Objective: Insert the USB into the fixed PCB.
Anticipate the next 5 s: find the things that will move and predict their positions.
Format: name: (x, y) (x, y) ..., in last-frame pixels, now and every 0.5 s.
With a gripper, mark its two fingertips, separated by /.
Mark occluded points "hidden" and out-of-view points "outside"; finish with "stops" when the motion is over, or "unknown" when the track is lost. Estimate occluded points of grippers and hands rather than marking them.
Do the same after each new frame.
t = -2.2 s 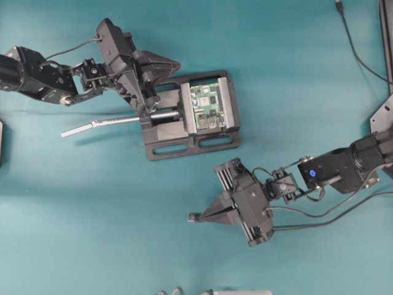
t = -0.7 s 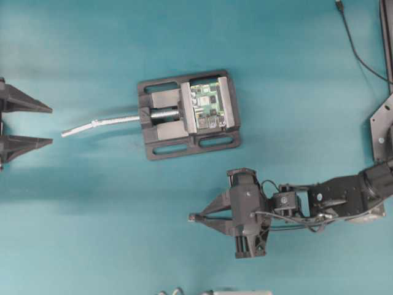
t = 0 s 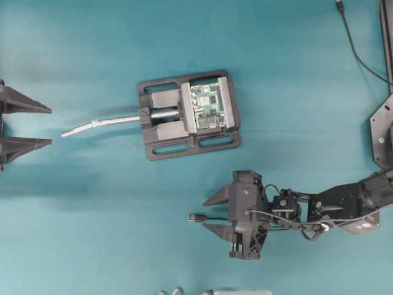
USB plug on black cable: (196, 218) (196, 218) (196, 218) (196, 218) (196, 218) (195, 221) (193, 225) (193, 223) (202, 205) (217, 176) (225, 162)
robot's right gripper: (203, 230)/(204, 203) (203, 230)/(204, 202) (202, 236)/(204, 209) (209, 247)/(208, 219) (210, 246)/(209, 219) (212, 242)/(211, 226) (211, 241)/(210, 229) (208, 235)/(209, 224) (209, 212)/(213, 202) (225, 183)/(233, 175) (230, 172)/(240, 167)

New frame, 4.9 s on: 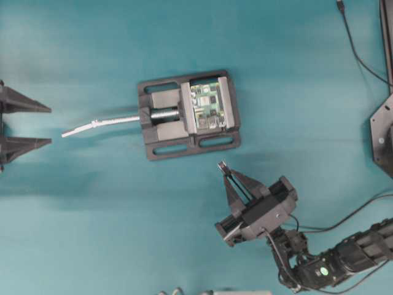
USB plug on black cable: (224, 168) (228, 144) (228, 144) (228, 143) (228, 141) (225, 143) (225, 138) (225, 134) stops
robot's right gripper: (229, 177)/(238, 171) (231, 155)/(241, 151) (230, 155)/(240, 152) (231, 155)/(242, 152) (231, 152)/(241, 150) (228, 154)/(238, 152) (229, 152)/(240, 149) (228, 144)/(239, 142) stops

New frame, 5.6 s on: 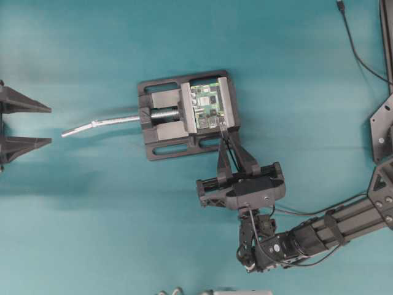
robot's right gripper: (227, 143)/(238, 141) (226, 141)/(237, 139) (226, 140)/(236, 138) (223, 139)/(233, 137) (221, 139)/(232, 137) (221, 138)/(232, 136) (225, 137)/(235, 135) (223, 137)/(234, 135) (222, 135)/(233, 133) (221, 132)/(232, 130) (220, 130)/(231, 128)

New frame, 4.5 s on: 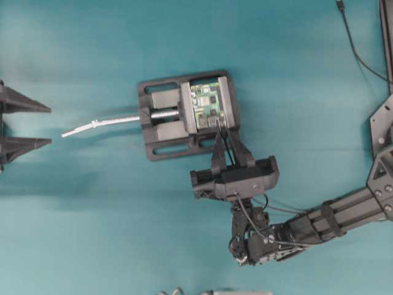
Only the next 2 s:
robot's right gripper: (221, 132)/(232, 130) (220, 130)/(231, 128) (221, 130)/(232, 128) (217, 127)/(239, 123) (220, 136)/(243, 132)

